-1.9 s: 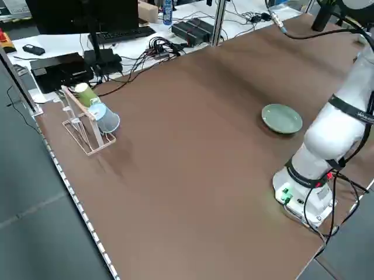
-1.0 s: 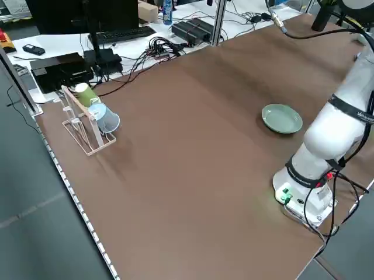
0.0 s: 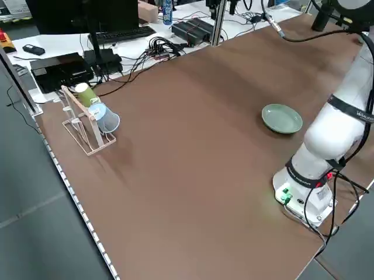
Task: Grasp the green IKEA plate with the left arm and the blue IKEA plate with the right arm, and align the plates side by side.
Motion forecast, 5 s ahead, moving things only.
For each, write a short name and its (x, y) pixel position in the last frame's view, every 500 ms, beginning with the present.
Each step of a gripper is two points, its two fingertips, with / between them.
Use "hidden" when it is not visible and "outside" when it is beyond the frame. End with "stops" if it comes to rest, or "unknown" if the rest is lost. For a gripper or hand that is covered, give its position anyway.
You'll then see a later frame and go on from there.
green plate: (282, 118) (282, 118) (282, 118) (282, 118) (282, 117) (282, 116) (282, 114) (283, 110) (280, 103) (275, 95) (269, 86)
left gripper: (214, 18)/(232, 14) (231, 42)/(248, 38) (248, 66)/(263, 61) (264, 89)/(277, 84) (270, 100)/(282, 95) (271, 103)/(283, 98) (272, 107)/(283, 101) (269, 106)/(280, 100) (265, 100)/(275, 95) (260, 92)/(270, 86) (255, 83)/(265, 78)

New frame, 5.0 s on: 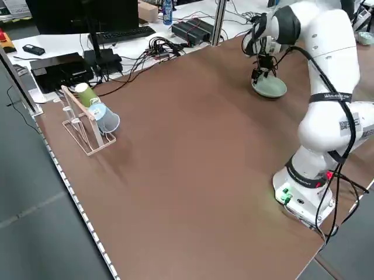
green plate: (269, 86) (268, 84) (267, 83) (267, 82) (267, 81) (268, 80) (268, 78) (269, 76) stops
left gripper: (255, 83)/(265, 78) (256, 81)/(264, 76) (257, 78)/(262, 74) (259, 76)/(262, 72) (262, 74)/(265, 71) (266, 72)/(269, 69) (270, 70)/(273, 68) (272, 70)/(275, 68) (273, 69)/(276, 67) stops

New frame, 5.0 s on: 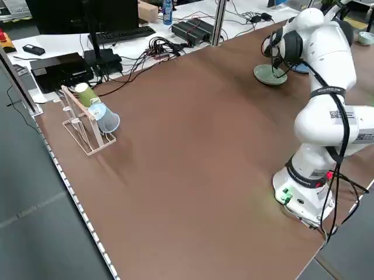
blue plate: (302, 65) (301, 64) (301, 64) (299, 65) (296, 65) (294, 65) (293, 66) stops
left gripper: (275, 69)/(278, 66) (272, 63)/(280, 60) (268, 56)/(279, 52) (258, 44)/(269, 38) (245, 31)/(258, 27) (232, 20)/(247, 17) (220, 16)/(236, 12) (207, 12)/(226, 8) (209, 14)/(227, 10) (210, 16)/(228, 12) (208, 18)/(227, 13)
right gripper: (293, 66)/(290, 62) (292, 66)/(289, 62) (291, 65)/(289, 62) (290, 66)/(288, 63) (288, 67)/(285, 64) (286, 68)/(283, 65) (285, 68)/(282, 65) (284, 68)/(280, 65) stops

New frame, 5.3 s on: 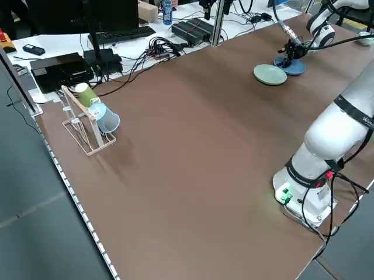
right gripper: (281, 68)/(278, 65) (281, 67)/(277, 65) (280, 67)/(276, 64) (279, 67)/(275, 64) (280, 60)/(277, 57) (281, 54)/(279, 50) (282, 47)/(281, 43) outside outside outside outside

